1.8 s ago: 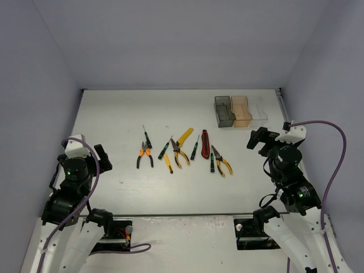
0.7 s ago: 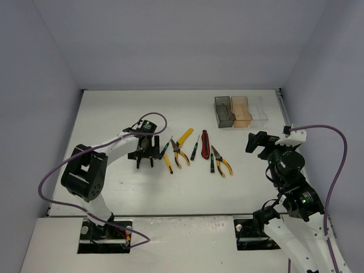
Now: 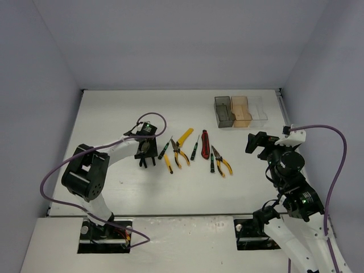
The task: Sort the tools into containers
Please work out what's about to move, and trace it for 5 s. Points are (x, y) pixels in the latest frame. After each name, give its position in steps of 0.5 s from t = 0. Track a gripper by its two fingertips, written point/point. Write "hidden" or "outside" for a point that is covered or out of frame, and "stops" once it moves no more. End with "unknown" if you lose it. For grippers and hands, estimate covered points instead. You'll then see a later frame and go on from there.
orange and black pliers: (147, 152) (146, 155) (146, 158) (146, 159) (147, 158) (147, 158) (147, 158) (148, 156) (150, 155) (156, 150) (161, 144)
robot's left gripper: (143, 157)/(153, 156) (140, 161)/(150, 159) (141, 161)/(150, 160) (143, 161)/(152, 161) (140, 160)/(154, 159) (141, 152)/(154, 152) (141, 152)/(150, 151) (145, 152)/(149, 151) (147, 145)/(152, 144) (152, 142)/(156, 141) (158, 133)/(162, 132)
robot's right gripper: (249, 134)/(274, 137) (237, 135)/(261, 136) (211, 138)/(229, 136) (186, 140)/(201, 137) (185, 141)/(201, 138) (190, 145)/(206, 141) (193, 145)/(209, 142) (193, 145)/(209, 142) (186, 144)/(202, 140) (170, 151)/(184, 145) (159, 154)/(172, 148)

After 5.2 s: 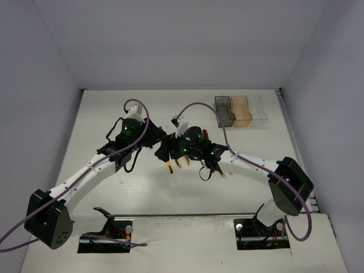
orange and black pliers: (163, 143) (165, 145) (167, 145) (195, 126) (234, 102) (247, 105) (252, 105) (257, 101) (257, 104) (252, 107) (254, 109)
robot's left gripper: (161, 134)/(164, 133) (162, 135)/(166, 134) (160, 136)/(168, 133) (129, 120)/(149, 116) (106, 140)/(127, 138) (104, 145)/(125, 144) stops
robot's right gripper: (156, 153)/(168, 147) (159, 150)/(163, 148) (162, 149)/(164, 148) (182, 140)/(184, 139) (241, 96)/(244, 95) (249, 109)/(251, 109) (255, 107)/(257, 107) (260, 104)/(263, 103) (256, 108)/(258, 108) (250, 111)/(252, 111) (255, 112)/(257, 112)

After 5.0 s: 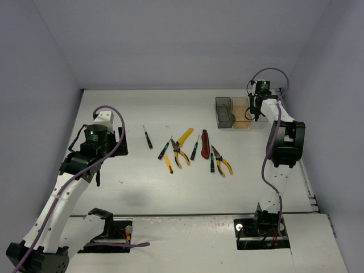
yellow long-nose pliers: (221, 161) (221, 161) (221, 161) (221, 161) (221, 161) (221, 161) (221, 161) (221, 161) (221, 161) (222, 162) (235, 145)
robot's right gripper: (255, 112)/(257, 112) (255, 114)/(258, 114) (255, 114)/(259, 113) (253, 110)/(260, 110) (230, 118)/(240, 118) (217, 151)/(228, 149) (215, 155)/(223, 153) (213, 156)/(220, 154) (213, 156)/(219, 154) (217, 155)/(220, 154) (231, 138)/(235, 137)

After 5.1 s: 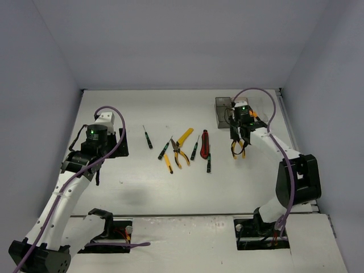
yellow long-nose pliers: (237, 143) (256, 111) (259, 108) (259, 109) (257, 112) stops
robot's right gripper: (234, 135)/(238, 134) (260, 90)/(264, 90) (258, 100)/(262, 99) (257, 100)/(261, 100) (254, 105)/(258, 105) (253, 97)/(264, 97) (193, 118)/(205, 117) (167, 153)/(175, 148) (167, 150)/(176, 145) (170, 148)/(178, 144) (170, 148)/(177, 144)

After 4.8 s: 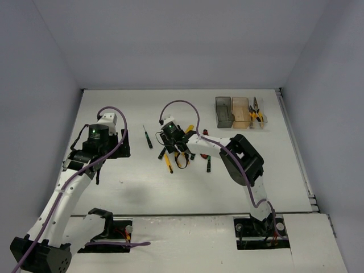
yellow long-nose pliers: (179, 153) (179, 153) (182, 156) (209, 133) (258, 108) (258, 109) (256, 113) stops
green and black screwdriver: (164, 149) (164, 149) (158, 150) (155, 151) stops
robot's right gripper: (171, 148)/(178, 144) (170, 149)/(176, 146) (172, 149)/(175, 148) (186, 131)/(190, 130) (253, 97)/(257, 98) (260, 96)/(264, 96) (256, 101)/(260, 102) (252, 97)/(263, 98) (201, 121)/(212, 120) (164, 163)/(173, 159) (163, 162)/(165, 161)

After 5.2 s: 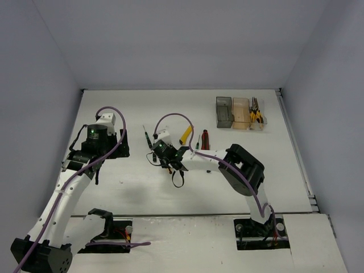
slim yellow utility knife: (168, 164) (218, 115) (236, 115) hidden (240, 118) (240, 118) (240, 118) (240, 118) hidden (240, 118) hidden
wide yellow utility knife: (186, 135) (186, 135) (186, 135) (186, 135) (186, 135) (186, 135) (186, 135) (190, 132) (226, 108) (238, 109) hidden
robot's right gripper: (165, 161)/(167, 160) (215, 110)/(218, 110) (239, 111)/(241, 112) (229, 105)/(238, 106) (185, 123)/(195, 123) (183, 133)/(193, 135) (185, 133)/(191, 134) (187, 132)/(191, 132) (237, 101)/(241, 101) (236, 108)/(241, 107) (226, 109)/(235, 108)

